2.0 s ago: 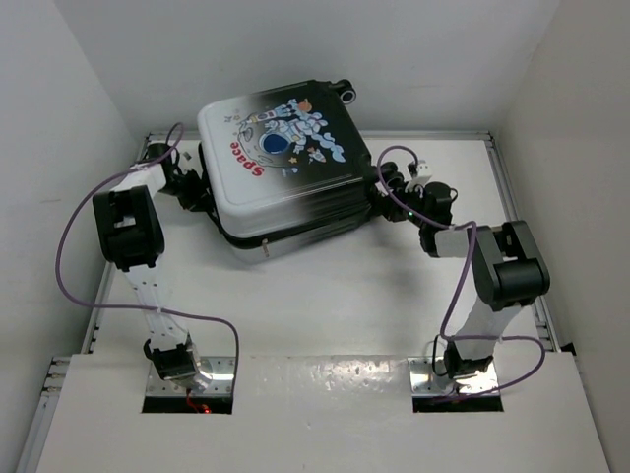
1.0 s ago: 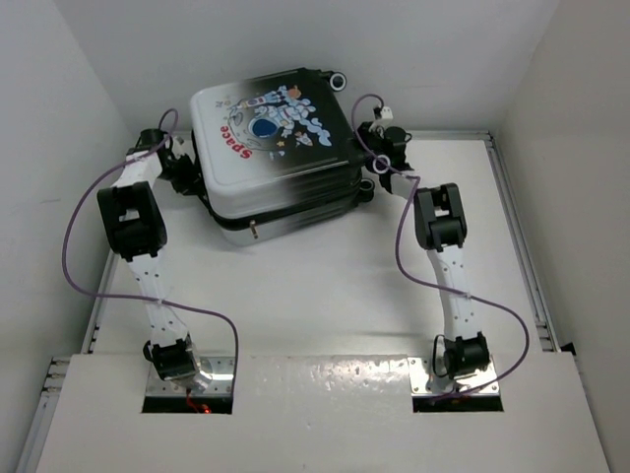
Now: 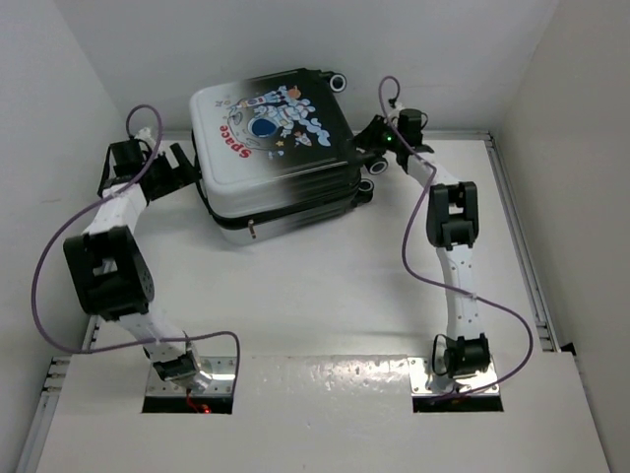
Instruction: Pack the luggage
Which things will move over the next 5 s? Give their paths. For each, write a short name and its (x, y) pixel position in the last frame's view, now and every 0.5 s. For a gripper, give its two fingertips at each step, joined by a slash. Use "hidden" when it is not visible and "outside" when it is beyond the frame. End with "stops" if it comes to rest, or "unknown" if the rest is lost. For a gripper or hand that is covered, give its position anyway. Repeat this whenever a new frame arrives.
black and white space-print suitcase: (276, 155) (270, 166) (293, 175) (307, 177) (309, 177) (309, 177) (310, 179) (314, 185) stops
robot's left gripper: (173, 186)/(199, 174) (158, 183)/(183, 166) (217, 153)/(235, 139) (218, 138)/(236, 125) (152, 147)/(178, 134) (193, 217)/(207, 213) (211, 229)/(225, 225) (213, 214)/(231, 205) (186, 186)/(210, 173) (174, 173)/(201, 163) (168, 195)/(196, 185)
robot's right gripper: (351, 142)/(355, 144) (343, 203)/(343, 203) (357, 273)/(357, 273) (408, 221)/(408, 221) (450, 141)/(450, 141) (411, 153)/(411, 153) (383, 164)/(383, 164) (386, 207)/(386, 207) (440, 178)/(450, 182) (413, 221)/(438, 217) (393, 241)/(424, 231)

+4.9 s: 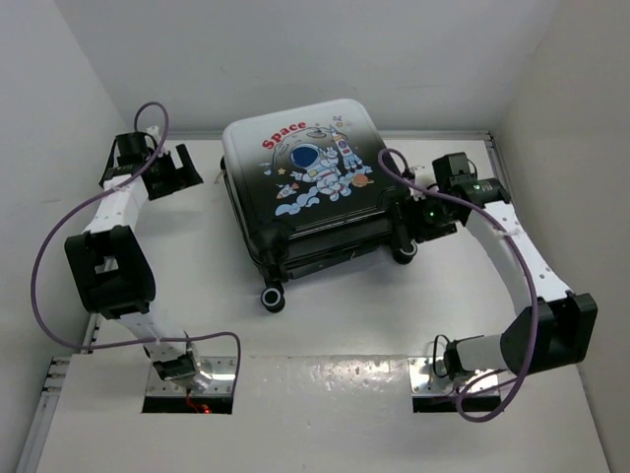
robot's left gripper: (172, 189)/(200, 179) (163, 202)/(190, 190) (163, 207)/(191, 195) (163, 205)/(191, 193) (165, 200)/(194, 189) (168, 200)/(196, 189) (164, 168)/(195, 165) (168, 176)/(201, 180) (177, 192)/(208, 195) (178, 194)/(209, 196) (180, 197)/(209, 198)
robot's right gripper: (394, 245)/(424, 237) (395, 238)/(417, 229) (397, 228)/(412, 220) (399, 219)/(414, 210) (398, 220)/(413, 213) (395, 215)/(420, 205) (414, 207)/(431, 203) (361, 272)/(375, 265) (349, 261)/(365, 253) (347, 252)/(357, 247) (349, 250)/(349, 250)

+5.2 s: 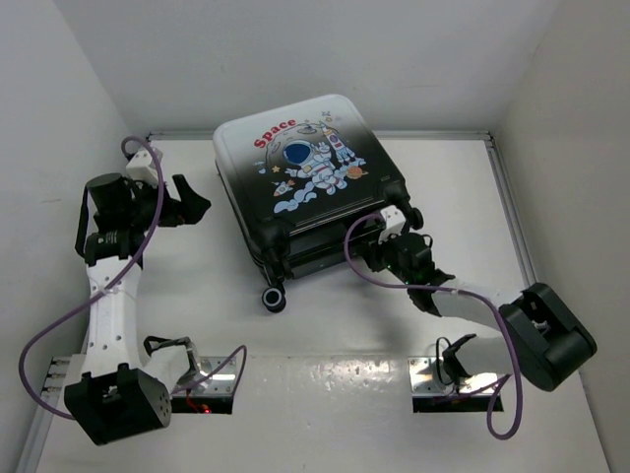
black and white space-print suitcase: (310, 185) (310, 185) (302, 180) (290, 172) (287, 171) (287, 170) (288, 166) (286, 156) (284, 146) stops
robot's left gripper: (181, 201)/(208, 201) (210, 211)/(237, 214) (229, 249)/(259, 247) (224, 229)/(257, 222) (235, 236)/(269, 229) (242, 245)/(269, 239) (241, 239)/(258, 233) (211, 218)/(228, 213) (204, 193)/(220, 191) (199, 193)/(216, 192) (188, 189)/(216, 188)
robot's right gripper: (361, 245)/(362, 245) (368, 242)/(369, 242) (357, 240)/(358, 240) (334, 230)/(335, 230) (332, 231)/(332, 230) (332, 230)/(333, 230) (340, 226)/(341, 226) (370, 217)/(371, 216) (369, 182)/(370, 182) (365, 140)/(366, 139) (363, 131)/(364, 130)

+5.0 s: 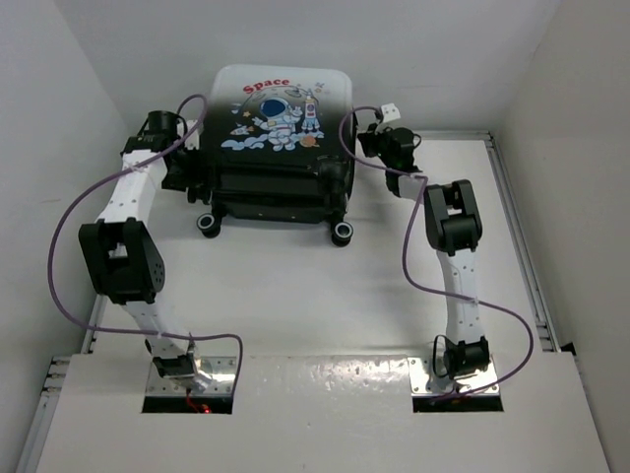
black and white space-print suitcase: (282, 145) (282, 145) (282, 145) (278, 147) (272, 149) (269, 151) (270, 150) (270, 149) (285, 161) (319, 189) (330, 198)
robot's left gripper: (186, 186)/(216, 186) (178, 164)/(211, 170) (191, 128)/(225, 140) (220, 129)/(253, 138) (255, 155)/(286, 164) (285, 189)/(316, 200) (291, 217)/(323, 227) (311, 208)/(327, 213) (306, 224)/(320, 236) (278, 265)/(282, 286) (275, 264)/(276, 285)
robot's right gripper: (364, 134)/(364, 134) (361, 148)/(362, 148) (367, 158)/(378, 157) (354, 194)/(354, 194) (339, 222)/(339, 222) (331, 245)/(331, 245) (381, 220)/(381, 220) (395, 228)/(395, 228) (394, 234)/(405, 235) (385, 250)/(397, 244) (374, 278)/(384, 269)

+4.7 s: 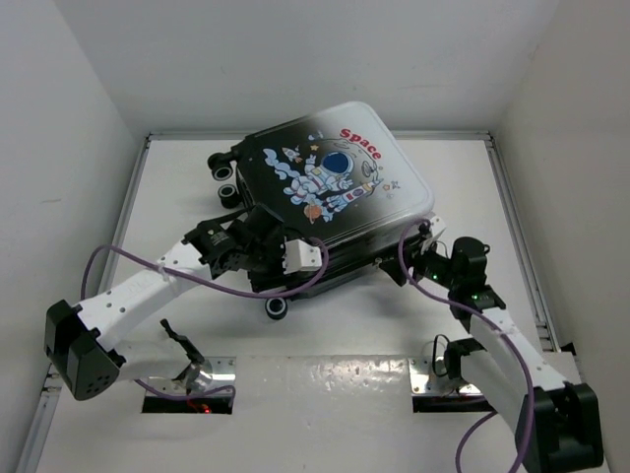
black and white space-print suitcase: (330, 198) (331, 198) (330, 197) (329, 196) (327, 194) (319, 192) (309, 180) (306, 160) (302, 147) (301, 146) (284, 151)
robot's left gripper: (275, 264)/(277, 285) (275, 265)/(276, 285) (275, 265)/(276, 285) (275, 263)/(277, 283) (265, 258)/(267, 277) (233, 247)/(236, 265) (217, 231)/(220, 247) (219, 206)/(223, 222) (217, 191)/(222, 207) (215, 188)/(220, 204) (179, 162)/(206, 181)
robot's right gripper: (380, 262)/(391, 254) (374, 281)/(384, 273) (362, 273)/(371, 266) (369, 264)/(370, 264) (378, 258)/(379, 258) (390, 253)/(391, 252) (398, 236)/(400, 236) (393, 195)/(394, 195) (379, 155)/(380, 155) (368, 124)/(371, 124) (367, 142)/(378, 146)

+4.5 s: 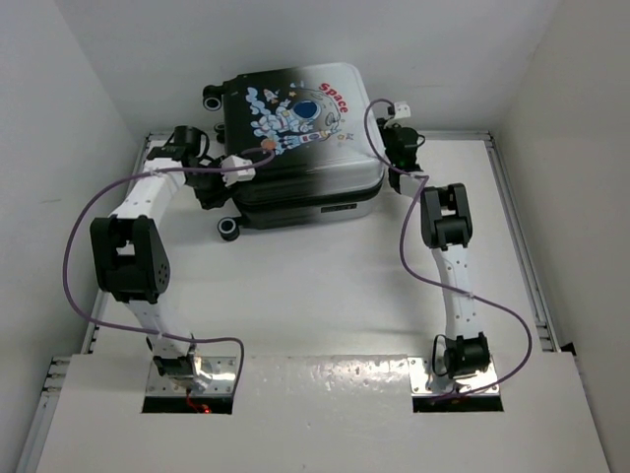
black and white space-print suitcase: (301, 146) (283, 151) (265, 156) (246, 161) stops
robot's left gripper: (214, 188)/(220, 204) (177, 159)/(205, 178) (129, 123)/(168, 131) (229, 154)/(257, 177) (313, 214)/(329, 233) (316, 207)/(339, 219) (338, 180)/(359, 200) (346, 188)/(365, 207) (324, 196)/(340, 213) (318, 188)/(334, 206) (319, 185)/(335, 203)
robot's right gripper: (367, 125)/(373, 124) (367, 143)/(377, 147) (346, 172)/(357, 177) (337, 210)/(348, 208) (404, 199)/(418, 201) (418, 210)/(431, 212) (420, 218)/(433, 221) (418, 225)/(431, 228) stops

